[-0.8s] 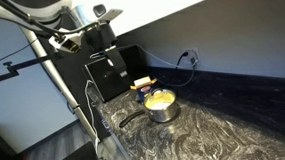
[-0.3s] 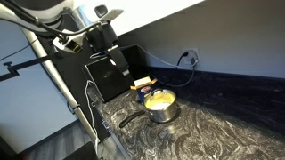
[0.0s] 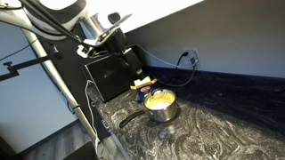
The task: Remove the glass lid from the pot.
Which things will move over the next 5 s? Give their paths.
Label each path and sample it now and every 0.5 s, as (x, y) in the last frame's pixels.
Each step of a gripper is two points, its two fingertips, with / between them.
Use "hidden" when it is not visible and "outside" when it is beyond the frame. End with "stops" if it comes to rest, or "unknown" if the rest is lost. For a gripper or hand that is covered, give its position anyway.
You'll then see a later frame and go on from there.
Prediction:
glass lid: (160, 99) (160, 99) (160, 99) (160, 99) (160, 99) (160, 99) (160, 98) (161, 95) (162, 92) (160, 92) (170, 101)
gripper: (143, 78)/(134, 74) (158, 84)/(147, 81) (159, 87)/(147, 82) (161, 90)/(149, 85) (160, 93)/(149, 87) (160, 91)/(153, 87) (159, 90)/(157, 89) (159, 88)/(157, 87) (160, 82)/(158, 81) (157, 80)/(155, 80) (168, 87)/(167, 86)

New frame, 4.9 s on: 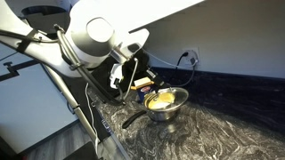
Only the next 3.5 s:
glass lid: (167, 99) (187, 114) (207, 129) (215, 136) (215, 139) (215, 141) stops
gripper: (166, 86)/(164, 85) (188, 97)/(186, 95) (207, 115)/(205, 112) (217, 127)/(214, 124) (216, 130)/(214, 126) (215, 127)/(206, 113) (199, 114)/(189, 97) (165, 108)/(158, 93)

